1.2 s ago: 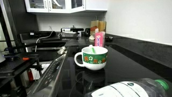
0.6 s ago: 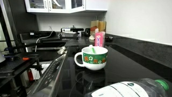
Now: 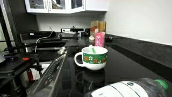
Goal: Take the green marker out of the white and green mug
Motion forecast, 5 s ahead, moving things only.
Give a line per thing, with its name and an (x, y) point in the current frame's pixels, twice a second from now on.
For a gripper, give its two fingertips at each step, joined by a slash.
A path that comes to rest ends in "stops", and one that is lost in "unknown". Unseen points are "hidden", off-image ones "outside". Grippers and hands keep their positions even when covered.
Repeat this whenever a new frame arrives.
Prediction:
green marker: (95, 54) (95, 54) (95, 54) (95, 54) (95, 54) (96, 54) (97, 49) (93, 38) (83, 44) (73, 49) (80, 64)
gripper: outside/(58, 4) (66, 20)/(79, 18) (77, 35)/(90, 31) (84, 45)/(94, 41) (87, 50)/(95, 47) (89, 54)/(94, 52) (93, 47)/(96, 46) (88, 33)/(91, 32) (80, 32)/(84, 32) (71, 44)/(76, 45) (75, 59)/(80, 59)

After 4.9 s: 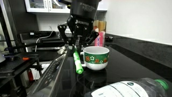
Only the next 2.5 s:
green marker: (77, 60) (83, 71) (83, 77) stops
white and green mug: (94, 58) (94, 58) (95, 58) (97, 56) stops
gripper: (72, 55)/(77, 56) (75, 67)/(80, 66) (76, 73)/(80, 71) (72, 73)/(84, 69) (68, 59)/(87, 54) (59, 38)/(81, 36)

